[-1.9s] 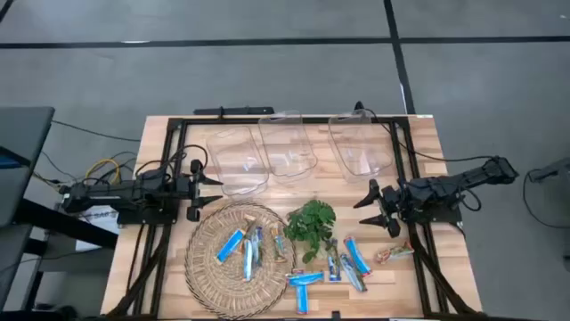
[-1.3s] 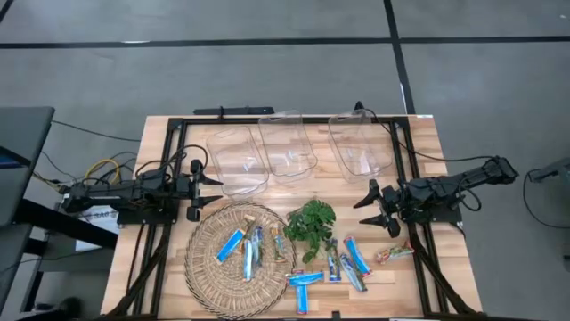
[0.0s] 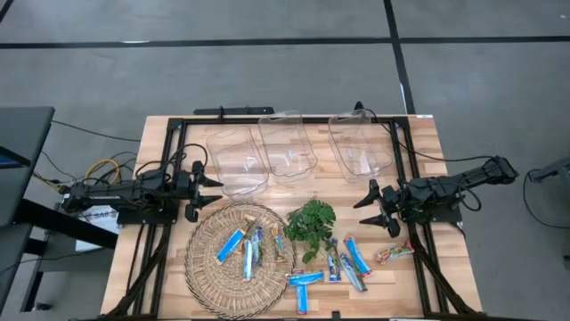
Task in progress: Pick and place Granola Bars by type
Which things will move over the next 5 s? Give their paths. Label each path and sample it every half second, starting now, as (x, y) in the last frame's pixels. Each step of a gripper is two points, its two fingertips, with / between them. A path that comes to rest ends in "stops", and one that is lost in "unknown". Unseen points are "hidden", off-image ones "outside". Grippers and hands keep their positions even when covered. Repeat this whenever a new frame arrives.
blue granola bar: (230, 245) (230, 245) (230, 245) (230, 245) (230, 246) (230, 246) (234, 246) (255, 241) (277, 183) (262, 167) (249, 157)
robot's left gripper: (224, 186)/(223, 196) (227, 194)/(226, 205) (231, 219)/(232, 229) (223, 240)/(225, 250) (223, 244)/(226, 254) (227, 246)/(228, 253) (231, 253)/(231, 253) (252, 247)/(252, 247) (275, 188)/(275, 189) (263, 153)/(264, 154) (241, 165)/(242, 165)

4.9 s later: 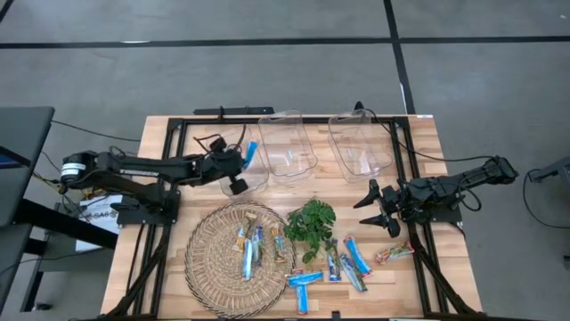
blue granola bar: (249, 155) (246, 165) (243, 172) stops
orange-brown granola bar: (244, 232) (244, 232) (244, 232) (244, 232) (244, 232) (244, 232) (244, 232) (245, 232) (251, 234) (262, 233) (261, 198)
robot's left gripper: (246, 160)/(246, 161) (239, 166)/(240, 167) (241, 168)/(244, 175) (245, 215)/(245, 223) (241, 233)/(243, 239) (242, 226)/(246, 231) (241, 228)/(245, 233) (241, 230)/(245, 234) (244, 234)/(244, 234) (260, 232)/(260, 232) (259, 197)/(259, 197)

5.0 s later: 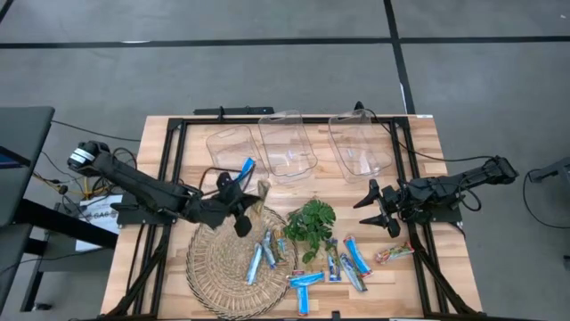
orange-brown granola bar: (261, 198) (258, 179) (249, 172) (240, 164) stops
robot's left gripper: (259, 197)/(259, 197) (257, 178)/(257, 178) (235, 155)/(235, 155) (233, 153)/(234, 155) (240, 155)/(244, 160) (265, 195)/(266, 202) (255, 248)/(254, 255) (252, 267)/(254, 273) (258, 265)/(260, 269) (252, 260)/(255, 267) (250, 256)/(256, 266)

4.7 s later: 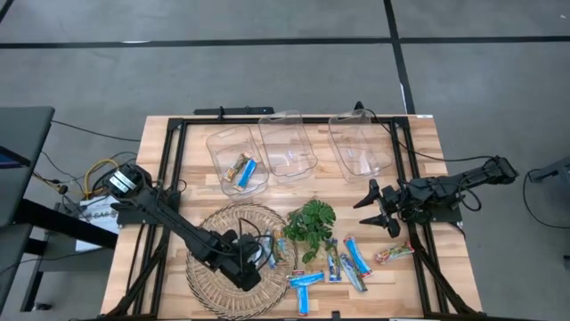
blue and white granola bar: (255, 262) (255, 262) (256, 261) (255, 261) (268, 265) (274, 217) (248, 165) (242, 162) (242, 166) stops
robot's left gripper: (250, 257)/(255, 265) (251, 257)/(257, 268) (253, 261)/(257, 269) (255, 266)/(256, 267) (267, 276)/(267, 279) (281, 216)/(281, 218) (244, 162)/(245, 164) (237, 155)/(238, 156) (232, 152)/(236, 160) (247, 183)/(249, 192) (247, 222)/(244, 232)

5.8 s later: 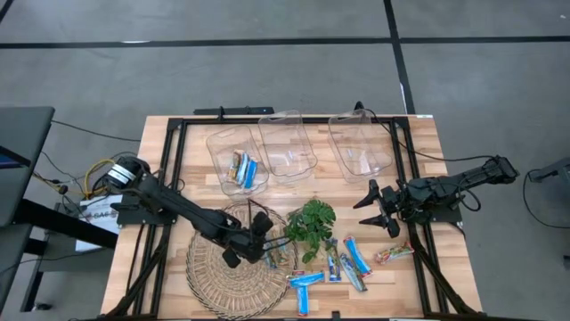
dark blue patterned granola bar: (266, 250) (267, 250) (268, 251) (270, 251) (276, 243) (284, 201) (288, 155) (288, 143) (288, 142) (285, 144) (282, 149)
robot's left gripper: (265, 239)/(258, 246) (267, 236)/(261, 243) (269, 239)/(263, 246) (268, 242)/(265, 246) (271, 238)/(269, 242) (279, 189)/(278, 194) (281, 140)/(281, 144) (278, 133)/(279, 137) stops

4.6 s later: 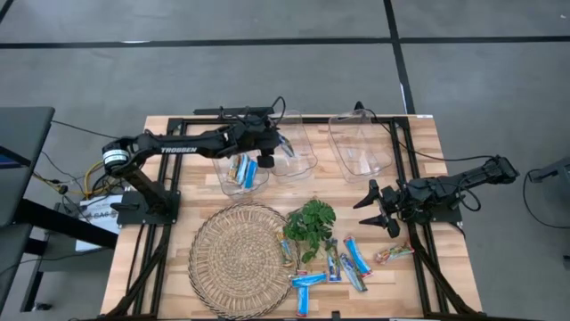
robot's left gripper: (279, 130)/(280, 141) (279, 131)/(281, 142) (285, 166)/(286, 178) (271, 226)/(265, 237) (277, 234)/(270, 242) (287, 241)/(279, 249) (286, 242)/(278, 249) (289, 242)/(282, 248) (285, 247)/(284, 248) (288, 252)/(287, 253) (286, 256)/(285, 258)

